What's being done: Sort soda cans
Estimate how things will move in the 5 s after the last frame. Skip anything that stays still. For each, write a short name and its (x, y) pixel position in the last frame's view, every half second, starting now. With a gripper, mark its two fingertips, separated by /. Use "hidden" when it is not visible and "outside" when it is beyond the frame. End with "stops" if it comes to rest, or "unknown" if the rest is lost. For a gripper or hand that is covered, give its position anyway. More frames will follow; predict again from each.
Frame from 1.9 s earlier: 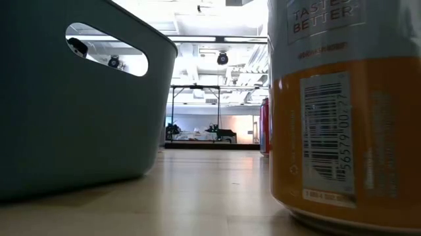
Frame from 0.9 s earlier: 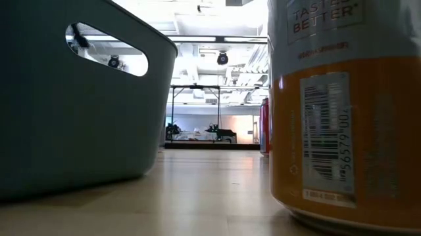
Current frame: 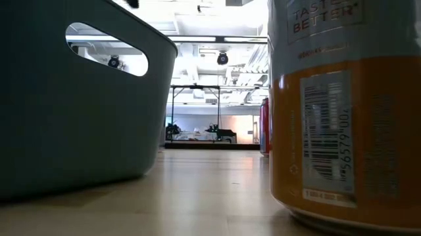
dark green plastic bin: (76, 97) (76, 97) (76, 97) (76, 97) (76, 97) (87, 69) (135, 34) (181, 55) (182, 96) (186, 113) (189, 116)
left gripper: (136, 8)/(113, 16) outside outside (89, 105)/(135, 98) (105, 115)/(130, 111) (120, 92)/(131, 90) (135, 57)/(144, 56) (157, 74)/(164, 72) (158, 106)/(164, 104) (159, 114)/(172, 109) (160, 84)/(175, 73)
right gripper: outside outside outside outside outside outside outside (249, 3)/(261, 17) (249, 7)/(259, 22) (248, 10)/(257, 25) (247, 10)/(255, 25)

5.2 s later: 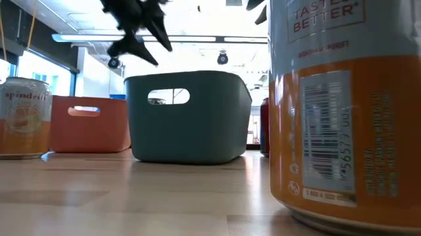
orange and white Spindrift can: (24, 119) (24, 119) (24, 119) (24, 119) (24, 119) (24, 119) (24, 119) (27, 108) (35, 83) (92, 50) (90, 56)
left gripper: (158, 65)/(172, 51) (101, 24)/(106, 11) (34, 53)/(30, 44) (43, 58)/(31, 51) (40, 66)/(29, 60) (34, 76)/(24, 72) (32, 97)/(26, 93) (30, 102)/(29, 98) (37, 69)/(37, 68) (95, 45)/(88, 45) (94, 54)/(85, 53)
right gripper: (247, 10)/(255, 24) (241, 10)/(250, 25) (239, 18)/(248, 31) (237, 24)/(246, 35) (237, 24)/(246, 35) (236, 25)/(245, 35) (234, 26)/(244, 36) (234, 26)/(244, 36) (235, 27)/(245, 37) (237, 29)/(246, 38) (238, 29)/(248, 39)

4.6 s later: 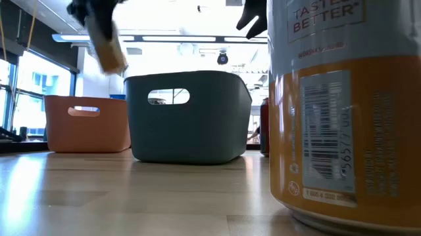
orange and white Spindrift can: (105, 43) (86, 60) (66, 77) (51, 90) hidden hidden hidden hidden hidden hidden hidden
orange plastic bin: (89, 124) (79, 122) (69, 121) (60, 119) (57, 118) stops
slim silver can: (155, 125) (155, 125) (155, 125) (155, 125) (155, 125) (155, 125) (155, 125) (155, 125) (155, 125) (155, 125) (162, 111)
left gripper: (109, 41)/(100, 41) (90, 57)/(81, 57) (71, 73)/(62, 72) (59, 88)/(50, 87) (80, 97)/(66, 96) (91, 95)/(84, 93) (99, 90)/(102, 87) (107, 85)/(120, 81) (125, 98)/(133, 94) (146, 116)/(144, 113) (164, 110)/(157, 109)
right gripper: (237, 29)/(247, 38) (238, 30)/(248, 39) (239, 30)/(249, 40) (239, 30)/(249, 40) (235, 27)/(245, 37) (234, 26)/(244, 36) (233, 25)/(243, 35) (232, 24)/(242, 35) (232, 24)/(242, 35) (232, 23)/(242, 34) (235, 18)/(245, 28)

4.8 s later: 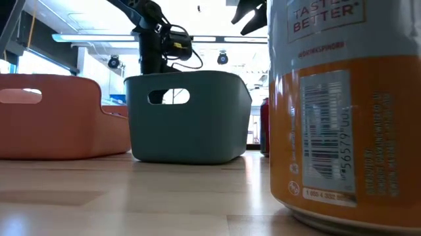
dark green plastic bin: (187, 117) (187, 117) (187, 117) (180, 117) (176, 118) stops
slim silver can: (155, 125) (172, 90) (189, 54) (180, 107) (178, 122) stops
left gripper: (158, 126)/(151, 125) (173, 86)/(166, 87) (188, 45)/(180, 49) (180, 99)/(175, 100) (180, 111)/(174, 111) (179, 102)/(175, 101) (174, 80)/(181, 76) (162, 32)/(171, 18) (158, 11)/(167, 2) outside outside
right gripper: (232, 23)/(241, 34) (239, 11)/(250, 18) (247, 0)/(259, 1) outside outside outside outside outside (263, 62)/(278, 66) (262, 69)/(278, 73) (260, 78)/(279, 82)

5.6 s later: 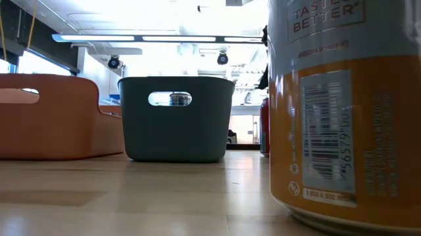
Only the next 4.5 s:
right gripper: (258, 88)/(280, 93) (258, 109)/(286, 113) (266, 108)/(295, 111) (286, 88)/(312, 92) outside outside outside outside outside outside

